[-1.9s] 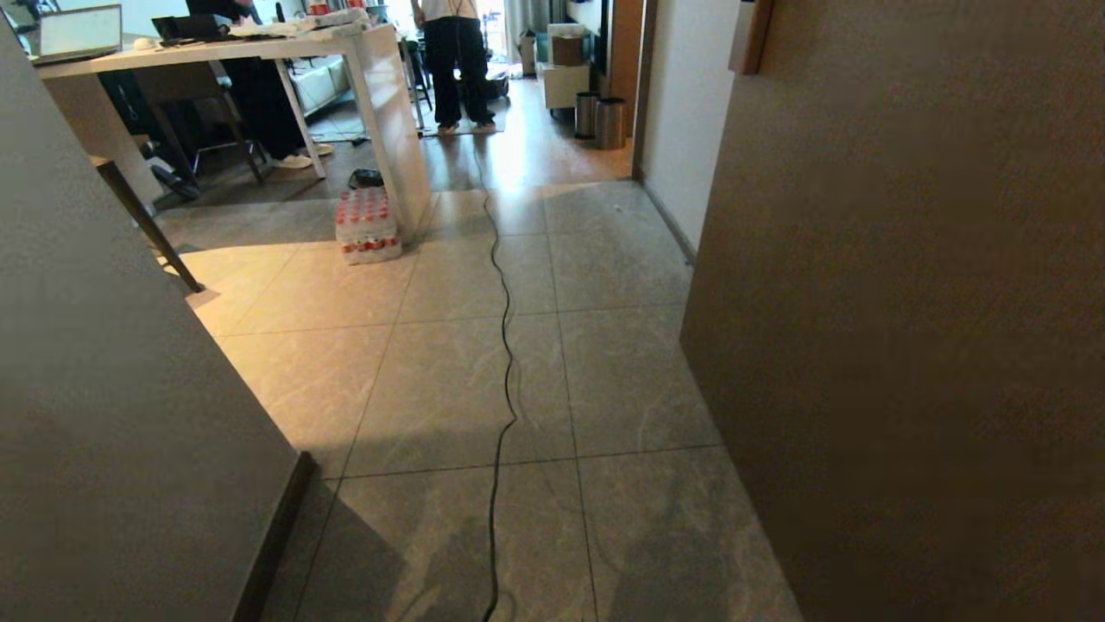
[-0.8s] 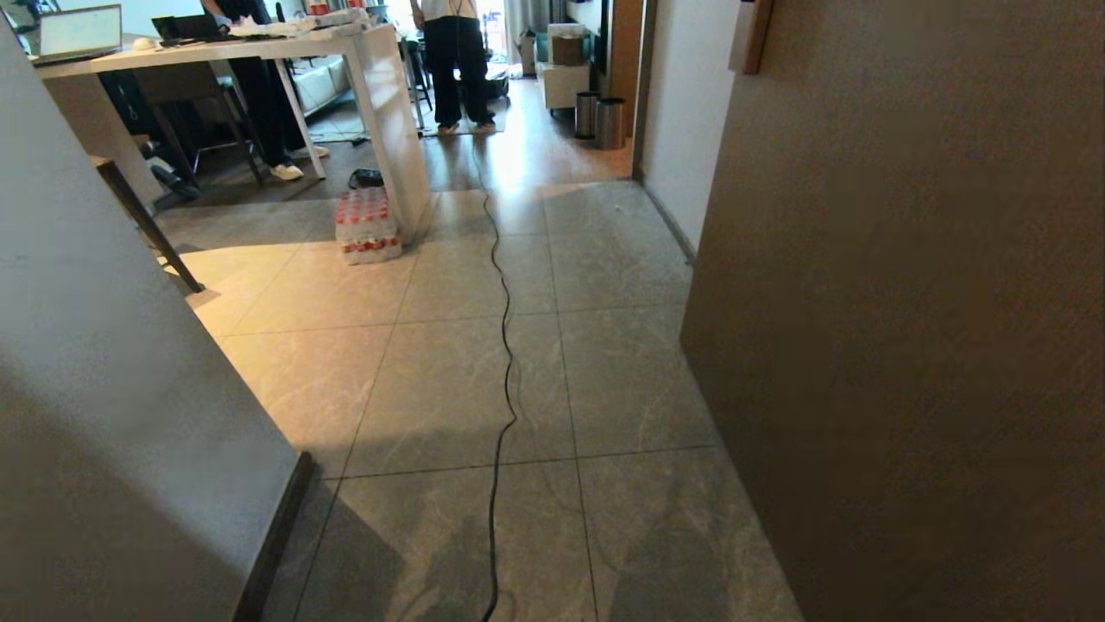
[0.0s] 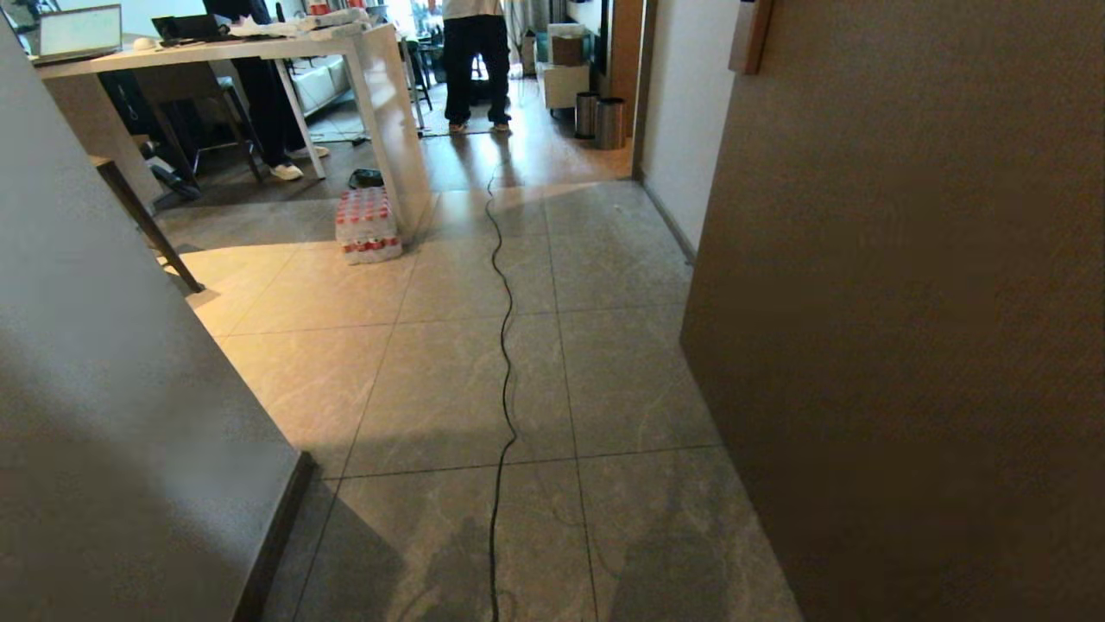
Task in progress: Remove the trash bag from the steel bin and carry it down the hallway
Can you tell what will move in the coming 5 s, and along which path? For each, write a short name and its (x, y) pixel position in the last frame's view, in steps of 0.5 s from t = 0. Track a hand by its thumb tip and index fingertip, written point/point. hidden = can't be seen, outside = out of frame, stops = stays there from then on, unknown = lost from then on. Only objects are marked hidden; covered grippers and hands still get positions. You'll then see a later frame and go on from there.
hand on the left: (432, 7)/(430, 12) (430, 12)/(428, 17) (428, 24)/(425, 29) outside (425, 14)/(423, 19) outside (431, 26)/(429, 32) (436, 30)/(434, 37) (437, 17)/(435, 23) stops

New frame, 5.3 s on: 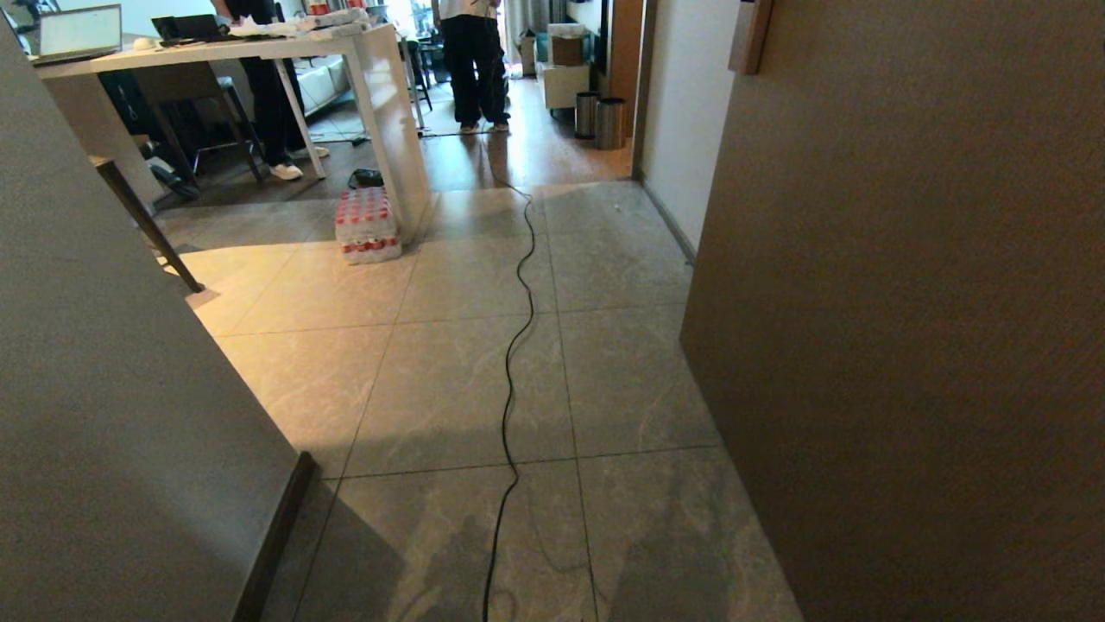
hand on the left: (439, 19)/(437, 26) (439, 20)/(437, 27) (439, 21)/(437, 28) (439, 21)/(437, 28) (439, 21)/(437, 28) (439, 25)/(437, 32) (440, 30)/(438, 36) (442, 32)/(440, 39) (464, 26)/(463, 33) (488, 17)/(487, 24) (484, 16)/(482, 23)
hand on the right: (494, 2)/(492, 7) (495, 7)/(493, 12) (497, 11)/(495, 18) (495, 10)/(494, 17) outside outside outside (501, 6)/(499, 11) (525, 13)/(527, 19) (540, 15)/(540, 22) (537, 11)/(536, 18)

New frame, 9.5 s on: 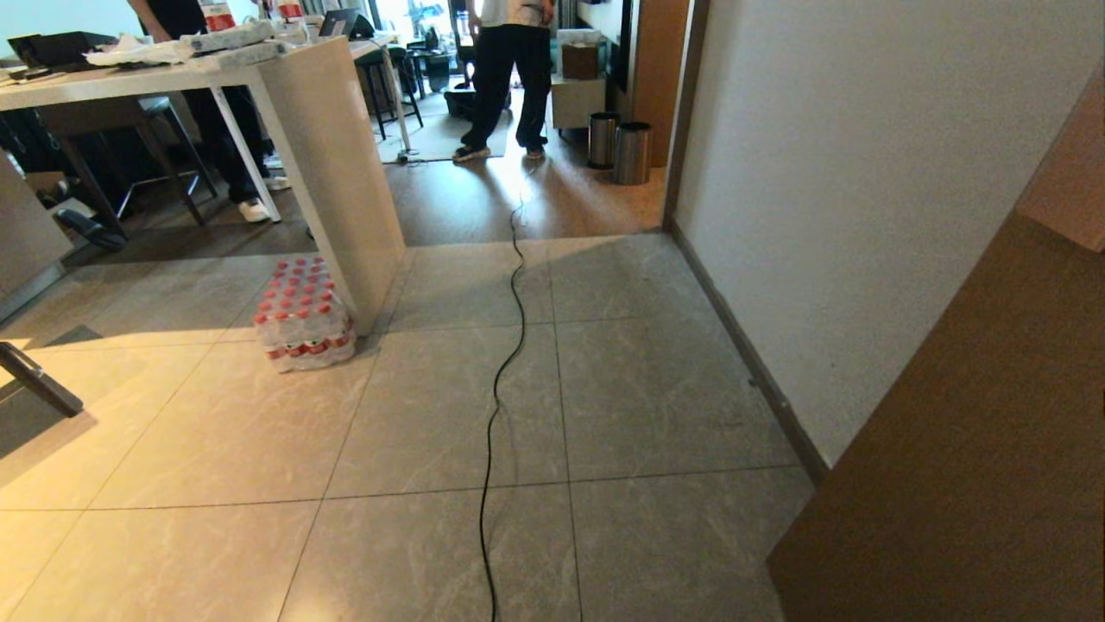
black cable: (501, 368) (495, 368) (488, 370) (479, 373) (477, 375) (486, 376) (495, 379) (499, 380) (501, 381) (505, 383) (511, 384)
hand on the left: (477, 31)/(475, 38) (474, 33)/(473, 41) (472, 36)/(471, 45) (471, 38)/(469, 47) (470, 39)/(467, 47) stops
hand on the right: (547, 14)/(546, 21) (552, 21)/(551, 29) (554, 27)/(554, 35) (553, 28)/(553, 36) (552, 29)/(552, 38) (555, 32)/(555, 41) (557, 34)/(557, 44) (558, 35)/(558, 45) (559, 35)/(559, 45) (561, 35)/(561, 46) outside

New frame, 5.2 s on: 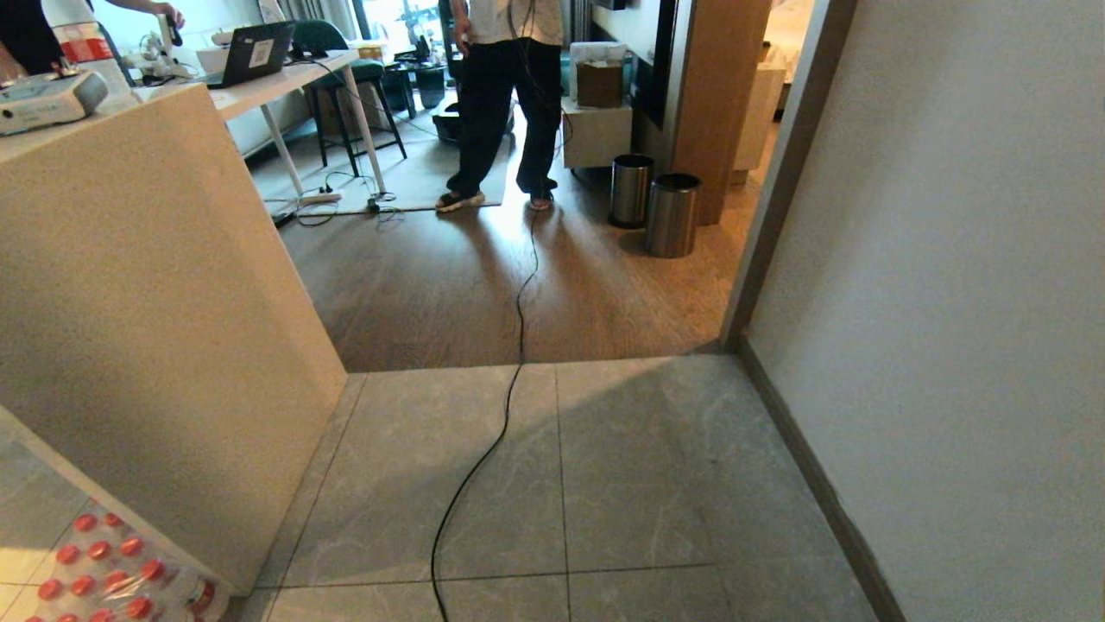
black cable: (513, 384) (472, 348) (483, 353) (467, 351) (434, 354) (397, 359) (369, 364) (394, 369) (375, 374) (348, 378) (352, 380)
hand on the left: (471, 41)/(466, 52) (445, 11)/(442, 19) (451, 3)/(457, 8) (407, 28)/(403, 39) outside outside outside (330, 3)/(323, 14) outside outside outside

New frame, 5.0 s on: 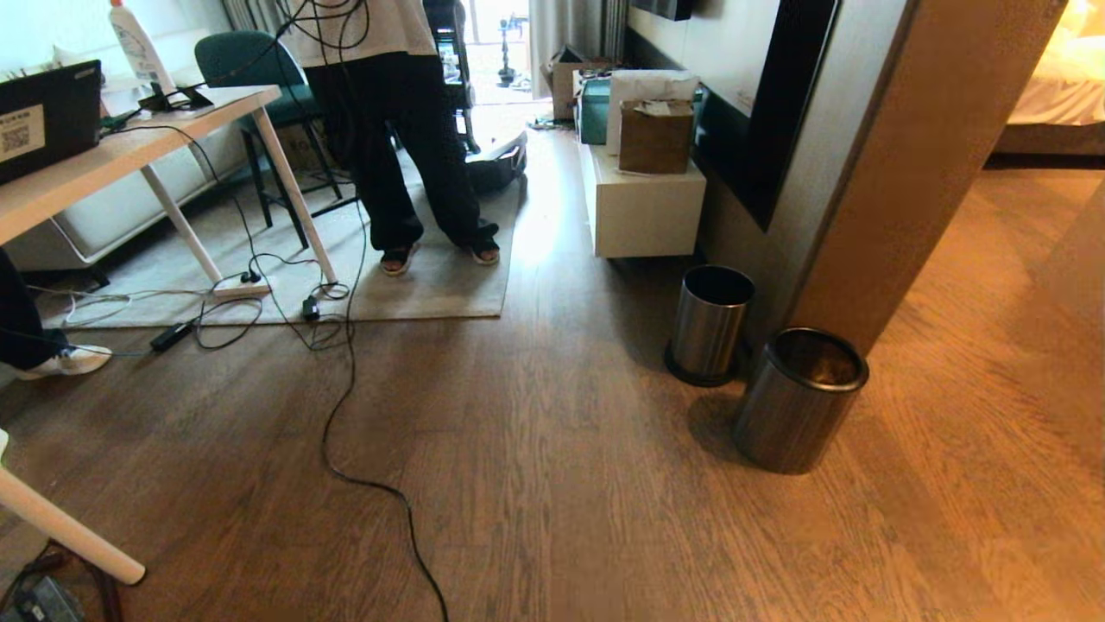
black cable: (352, 380) (351, 381) (307, 401) (296, 397) (276, 397) (260, 389) (377, 380) (497, 371) (492, 432) (192, 310) (300, 341)
hand on the left: outside outside outside outside outside (221, 21)/(226, 52) outside outside (138, 145)/(114, 190) outside outside

